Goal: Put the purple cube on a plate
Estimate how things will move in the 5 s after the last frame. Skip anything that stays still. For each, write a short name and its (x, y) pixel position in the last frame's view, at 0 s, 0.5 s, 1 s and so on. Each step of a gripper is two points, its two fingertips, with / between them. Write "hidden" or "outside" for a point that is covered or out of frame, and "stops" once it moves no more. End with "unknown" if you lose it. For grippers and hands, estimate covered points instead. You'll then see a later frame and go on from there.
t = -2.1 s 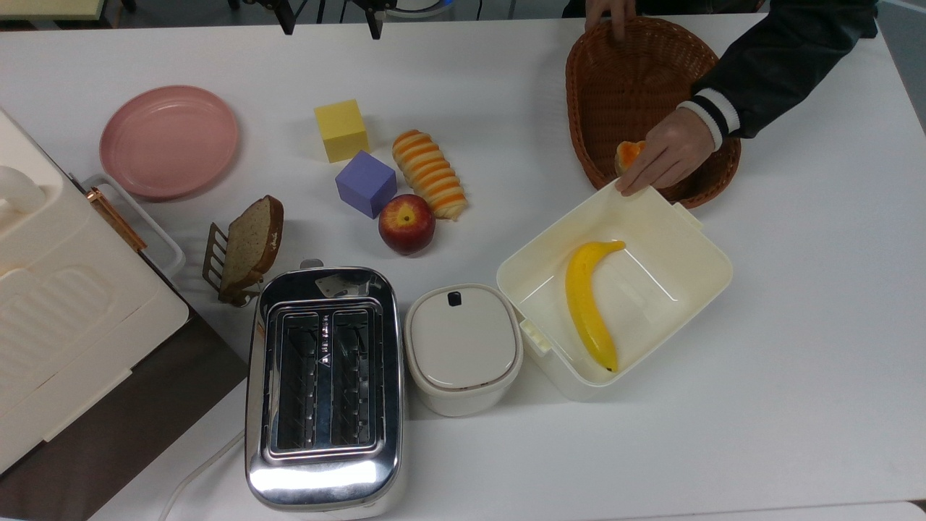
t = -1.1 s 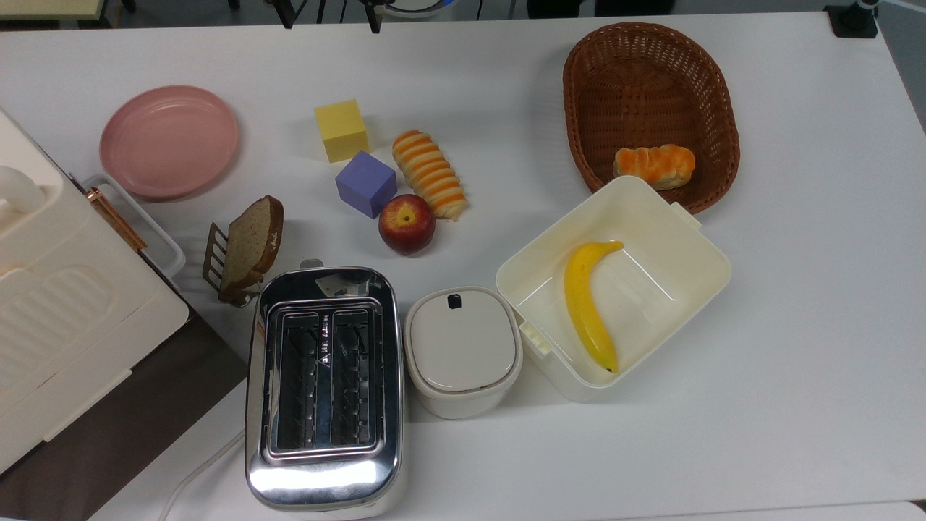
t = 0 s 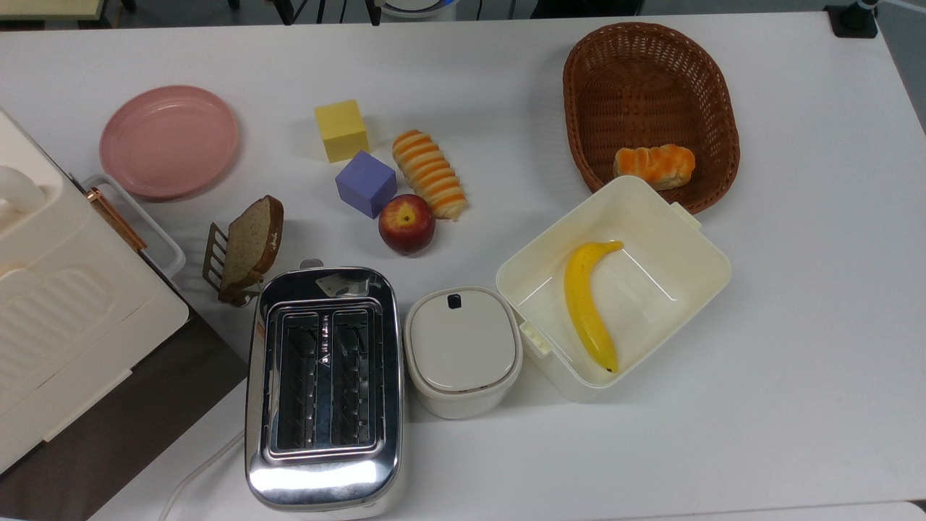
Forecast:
gripper: (292, 15)/(372, 15) (289, 18)/(369, 13) (286, 18)/(368, 14) (287, 23)/(369, 18) (287, 39)/(367, 31) (295, 74)/(370, 73) (304, 93)/(376, 94) (313, 122)/(381, 123) (319, 136)/(382, 137) (313, 145)/(376, 147) (319, 154)/(381, 155)

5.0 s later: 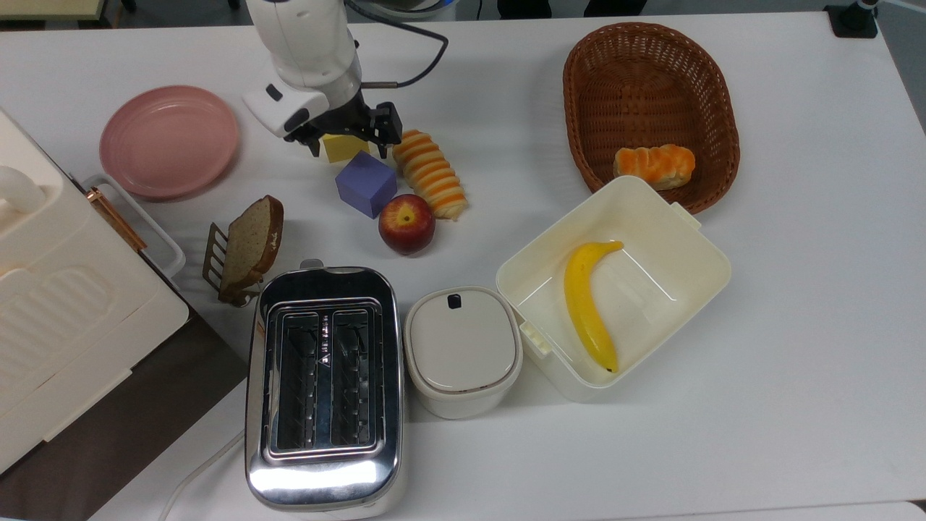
purple cube: (366, 184) (366, 184) (366, 184) (363, 184) (362, 185) (352, 178) (288, 122) (236, 104) (196, 114) (171, 111) (171, 119)
gripper: (319, 152)/(381, 154) (334, 176)/(396, 175) (333, 180)/(394, 179) (331, 182)/(391, 180) (337, 186)/(384, 184) (330, 179)/(374, 179) (268, 114)/(313, 120) (209, 91)/(253, 103) (174, 102)/(216, 115) (147, 96)/(187, 111) (151, 106)/(191, 121)

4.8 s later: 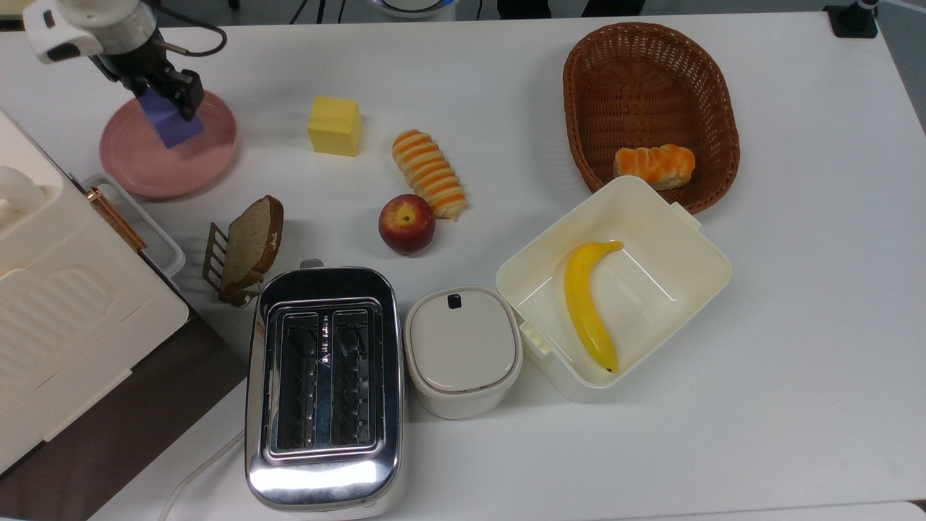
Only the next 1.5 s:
purple cube: (169, 114) (176, 127) stops
gripper: (149, 102)/(188, 117) (140, 101)/(196, 122) (139, 101)/(197, 122) (157, 106)/(221, 128)

